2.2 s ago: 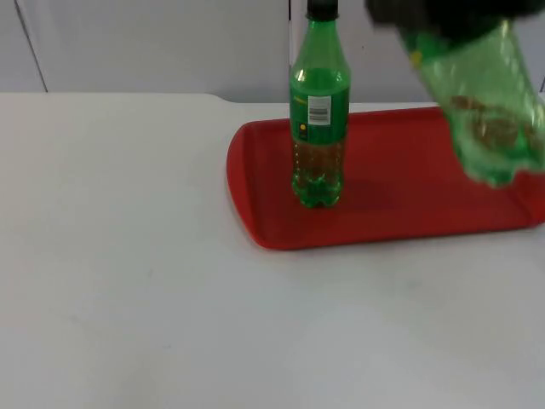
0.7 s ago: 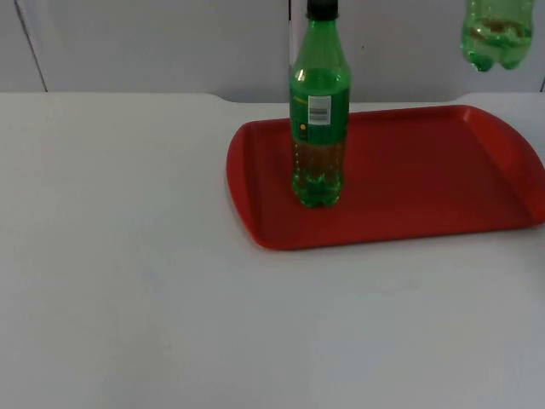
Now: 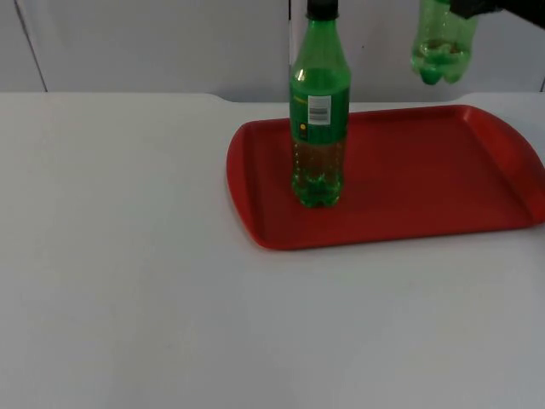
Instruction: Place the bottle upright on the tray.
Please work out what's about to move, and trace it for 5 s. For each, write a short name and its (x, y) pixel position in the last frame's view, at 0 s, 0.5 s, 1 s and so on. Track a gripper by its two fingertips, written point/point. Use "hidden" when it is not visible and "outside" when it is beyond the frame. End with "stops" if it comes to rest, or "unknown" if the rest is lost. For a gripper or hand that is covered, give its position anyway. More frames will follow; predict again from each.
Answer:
green plastic soda bottle: (448, 17) (444, 50) (444, 66) (446, 71) (446, 80) (449, 84) stops
robot's right gripper: outside (416, 29)/(440, 15) (415, 54)/(438, 41) (418, 51)/(443, 37) (417, 66)/(441, 53) (417, 65)/(441, 53) (418, 81)/(457, 64) (431, 98)/(467, 75) (447, 116)/(477, 92) (472, 141)/(494, 121) (530, 87)/(538, 72)

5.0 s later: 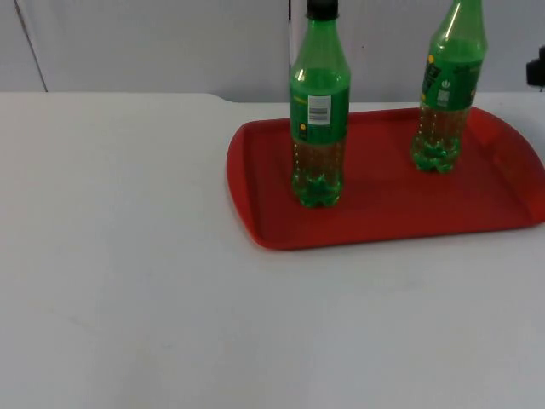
robot's right gripper: (530, 87)/(538, 72) outside outside outside outside outside outside outside outside outside outside

